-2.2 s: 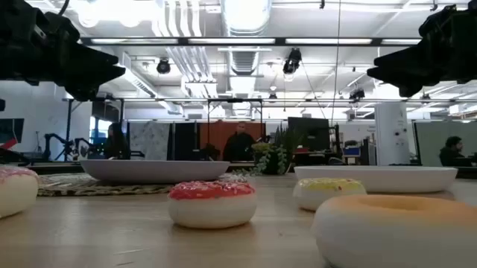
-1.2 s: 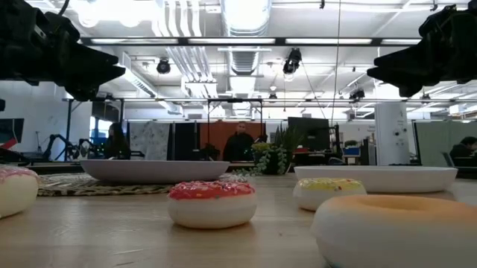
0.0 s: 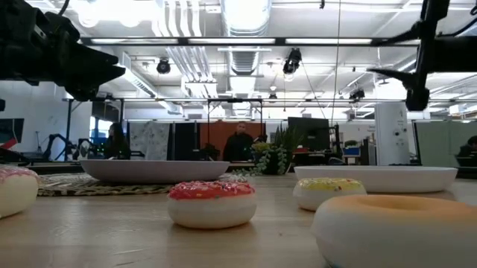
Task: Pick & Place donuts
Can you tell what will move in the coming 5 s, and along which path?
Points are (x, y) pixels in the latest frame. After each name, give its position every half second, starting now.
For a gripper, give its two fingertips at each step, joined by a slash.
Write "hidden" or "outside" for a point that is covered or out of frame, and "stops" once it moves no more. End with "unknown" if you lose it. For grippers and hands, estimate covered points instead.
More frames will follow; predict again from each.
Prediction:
cream donut with dark icing: hidden hidden hidden hidden hidden hidden hidden (397, 158) (391, 170) stops
robot's left gripper: (122, 78)/(117, 70) (122, 78)/(117, 71) (122, 78)/(117, 71) (122, 78)/(117, 71) (122, 79)/(117, 71) (122, 79)/(117, 71) (122, 79)/(117, 71) (122, 79)/(117, 71) (123, 75)/(118, 67) (127, 59)/(125, 45) (93, 35)/(92, 15)
robot's right gripper: (368, 47)/(366, 67) (399, 92)/(405, 115) outside outside outside outside (381, 144)/(382, 145) (406, 148)/(400, 151) (375, 92)/(358, 101) (333, 91)/(327, 98) (347, 81)/(352, 90)

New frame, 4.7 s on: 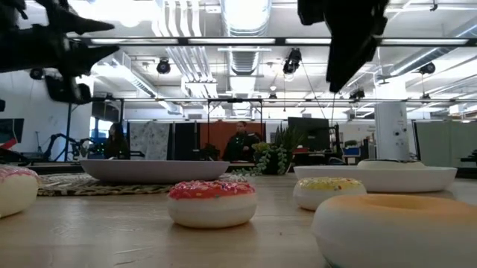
pink iced donut: (3, 192) (3, 192) (3, 192) (2, 192) (3, 191) (3, 193) (10, 191) (86, 181) (208, 167) (329, 153) (330, 165)
robot's left gripper: (115, 54)/(114, 38) (60, 45)/(59, 22) (6, 106)/outside outside outside outside outside (190, 110)/(190, 110) (319, 119)/(319, 119) (315, 140)/(322, 137) (307, 97)/(310, 89)
robot's right gripper: (330, 82)/(334, 91) (359, 88)/(361, 94) (382, 87)/(380, 90) (390, 85)/(387, 89) (392, 92)/(388, 94) (388, 90)/(385, 93) (387, 89)/(384, 93) (389, 70)/(388, 76) (387, 65)/(389, 71) (390, 67)/(391, 72) (399, 67)/(397, 72)

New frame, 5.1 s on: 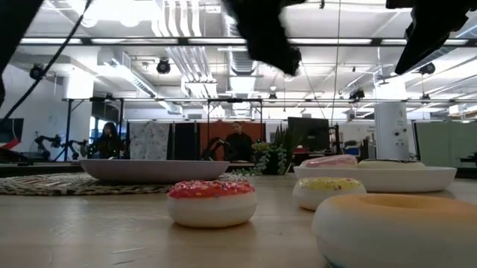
lavender donut with chocolate drizzle: hidden hidden hidden hidden hidden hidden hidden hidden (130, 0) (170, 1) (194, 7)
robot's left gripper: (286, 90)/(285, 81) (181, 109)/(179, 97) outside outside outside outside outside outside outside outside outside
robot's right gripper: (400, 67)/(397, 73) outside/(467, 87) (476, 99)/(450, 114) (427, 108)/(413, 119) (416, 108)/(403, 118) (412, 112)/(397, 119) (402, 110)/(390, 118) (311, 45)/(309, 67) outside outside/(205, 1) outside/(203, 1)

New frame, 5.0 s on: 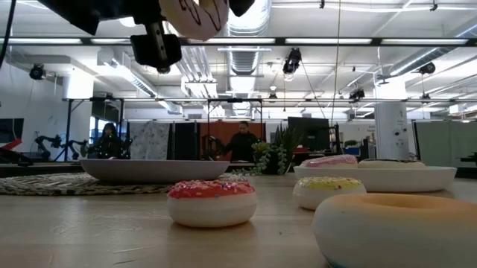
cream donut with dark icing: (391, 170) (391, 170) hidden hidden hidden (402, 171) stops
lavender donut with chocolate drizzle: (194, 7) (196, 8) (304, 86) (391, 148) (388, 151) (385, 155) stops
white plate: (376, 179) (376, 179) (378, 179) (380, 179) (383, 180) stops
robot's left gripper: outside outside (196, 53)/(198, 21) (190, 66)/(192, 35) (187, 73)/(190, 43) (142, 100)/(143, 71) outside outside outside outside outside
robot's right gripper: outside/(203, 1) outside/(212, 1) (312, 77)/(311, 78) (383, 135)/(382, 135) (377, 136)/(369, 142) (361, 105)/(340, 107) (350, 99)/(330, 100) (361, 102)/(339, 102) (383, 114)/(357, 112) (388, 123)/(363, 120) (388, 126)/(363, 123)

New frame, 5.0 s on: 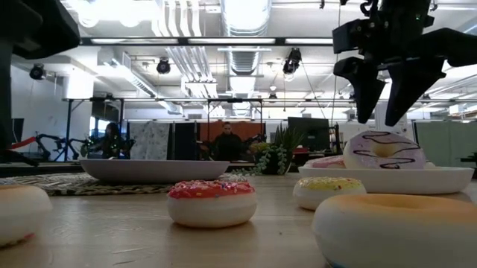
small tan drizzled donut: (9, 215) (9, 181) (9, 146) (77, 49) (160, 18) (170, 23) (179, 31) (191, 41) (201, 51) hidden hidden
robot's left gripper: outside outside outside (59, 15)/(59, 15) outside (170, 10)/(170, 10) (182, 20)/(182, 20) (184, 9)/(184, 9) (173, 53)/(173, 27) (140, 55)/(142, 36) (117, 66)/(119, 48)
robot's right gripper: (388, 126)/(363, 123) (390, 129)/(365, 126) (385, 124)/(362, 122) (330, 39)/(309, 47) (261, 14)/(242, 22) (204, 21)/(191, 27) (193, 20)/(183, 28) (194, 34)/(191, 36) (207, 57)/(207, 57) (190, 136)/(191, 137) (184, 153)/(192, 159)

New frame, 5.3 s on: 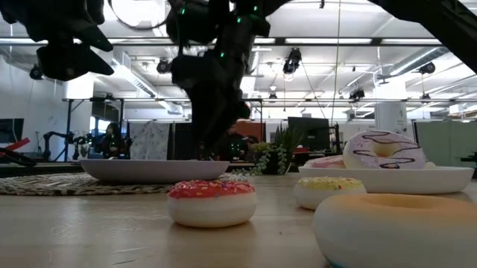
small yellow sprinkled donut: (329, 194) (329, 194) (329, 194) (329, 194) (329, 195) (276, 157) (213, 132) (181, 147) hidden hidden hidden
robot's left gripper: (110, 66)/(110, 47) (102, 68)/(100, 49) (99, 72)/(97, 53) (97, 73)/(96, 55) (95, 77)/(94, 59) (94, 79)/(92, 62) (91, 79)/(89, 61) (92, 79)/(91, 62) (91, 81)/(90, 64) stops
robot's right gripper: (196, 143)/(206, 147) (291, 99)/(277, 105) (392, 135)/(331, 130) (385, 194)/(328, 178) (377, 222)/(338, 208) (297, 182)/(296, 181) (207, 122)/(207, 122) (177, 145)/(177, 145) (183, 145)/(183, 144) (241, 97)/(236, 103) (228, 113)/(221, 125)

